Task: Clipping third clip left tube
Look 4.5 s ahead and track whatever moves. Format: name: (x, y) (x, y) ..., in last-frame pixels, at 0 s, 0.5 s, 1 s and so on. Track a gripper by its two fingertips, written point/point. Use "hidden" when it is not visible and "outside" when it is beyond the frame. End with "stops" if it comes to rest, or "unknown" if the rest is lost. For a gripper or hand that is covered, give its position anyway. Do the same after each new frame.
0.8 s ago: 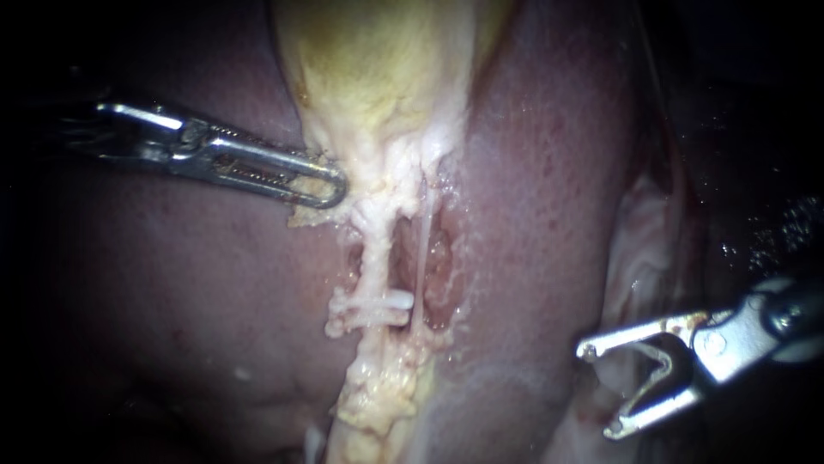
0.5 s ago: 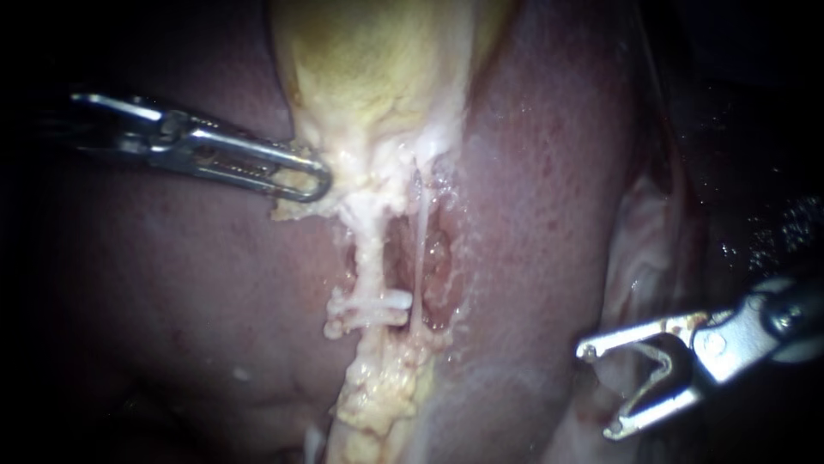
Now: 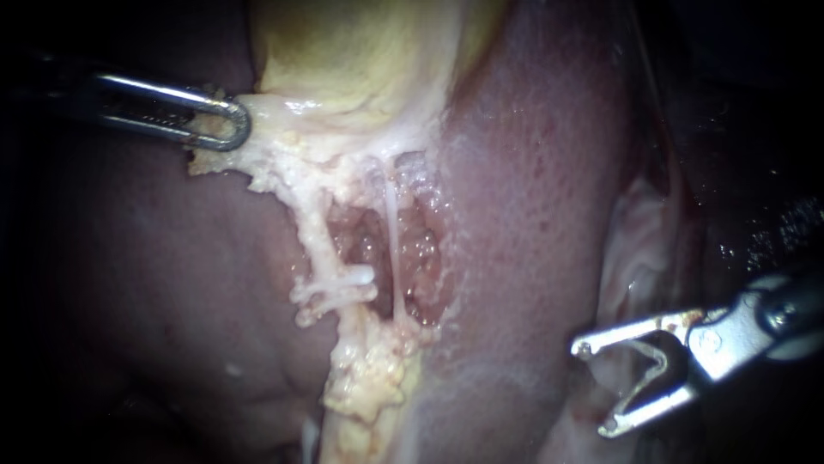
white surgical clip: (632, 372) (536, 324) (445, 270) (411, 253) (405, 257) (380, 265) (339, 264) (330, 246) stops
left gripper: (249, 126)/(245, 134) (253, 132)/(249, 140) (258, 135)/(254, 143) (261, 137)/(257, 145) stops
right gripper: (574, 347)/(601, 432) (477, 295)/(493, 377) (392, 240)/(393, 315) (366, 224)/(361, 293) (362, 230)/(359, 297) (338, 240)/(334, 306) (292, 238)/(293, 304) (277, 220)/(281, 285) (277, 219)/(279, 274) (274, 233)/(276, 258)

